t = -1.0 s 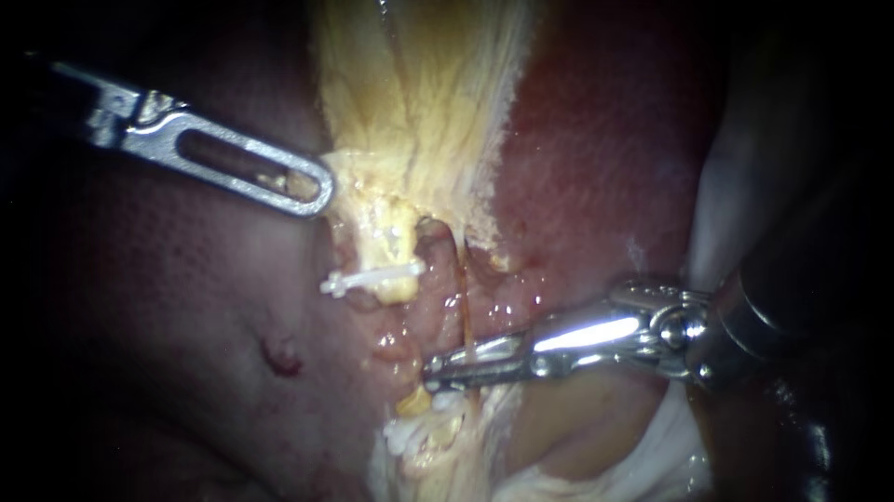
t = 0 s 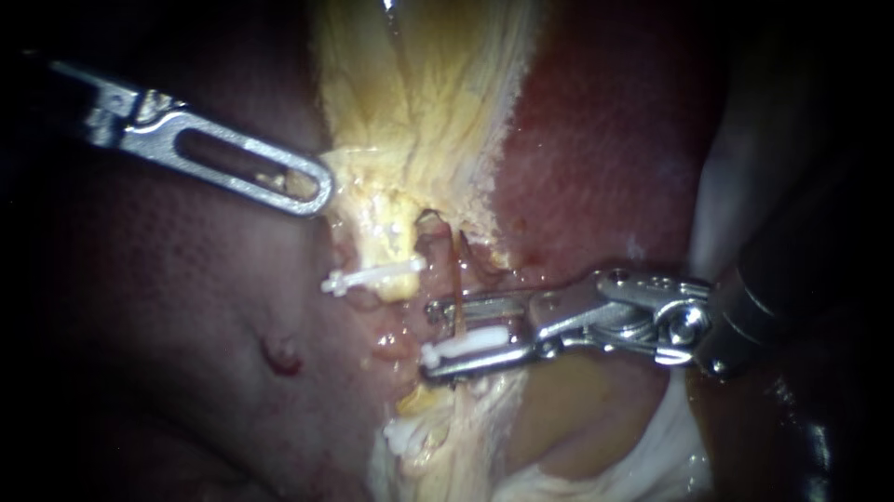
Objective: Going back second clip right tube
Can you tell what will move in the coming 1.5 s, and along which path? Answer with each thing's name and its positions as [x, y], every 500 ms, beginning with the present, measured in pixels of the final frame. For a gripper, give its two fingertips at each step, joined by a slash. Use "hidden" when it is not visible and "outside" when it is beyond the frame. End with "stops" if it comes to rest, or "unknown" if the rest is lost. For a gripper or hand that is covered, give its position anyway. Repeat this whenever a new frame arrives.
left gripper: [328, 194]/[313, 188] [328, 194]/[313, 188] [333, 199]/[316, 194] [384, 218]/[371, 211]
right gripper: [429, 312]/[423, 375] [489, 271]/[484, 346] [548, 233]/[552, 318] [561, 231]/[567, 319]

